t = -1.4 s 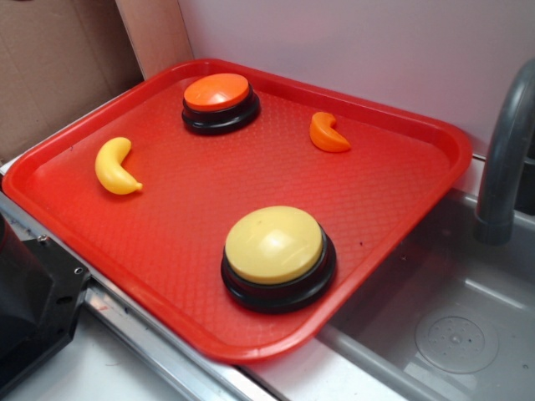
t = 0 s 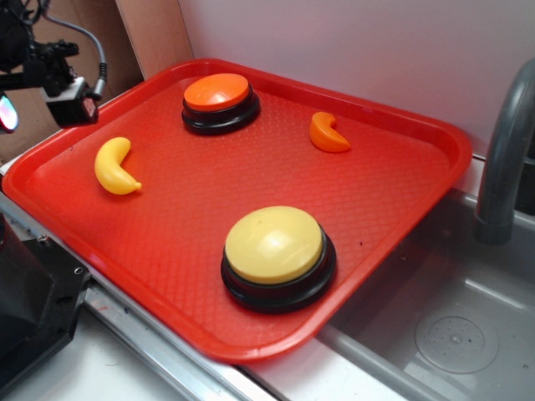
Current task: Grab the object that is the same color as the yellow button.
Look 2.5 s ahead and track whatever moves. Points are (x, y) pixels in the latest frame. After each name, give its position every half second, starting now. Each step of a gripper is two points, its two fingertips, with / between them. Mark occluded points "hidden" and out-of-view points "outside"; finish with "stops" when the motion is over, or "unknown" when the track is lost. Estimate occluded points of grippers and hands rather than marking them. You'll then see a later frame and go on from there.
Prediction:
yellow toy banana: (114, 167) (113, 167) (107, 169) (105, 169) (120, 168) (123, 80)
robot's right gripper: (15, 131)/(80, 125) (61, 159)/(119, 155) (84, 167)/(137, 161) (89, 177)/(121, 174) (114, 157)/(142, 163) (113, 59)/(132, 75)

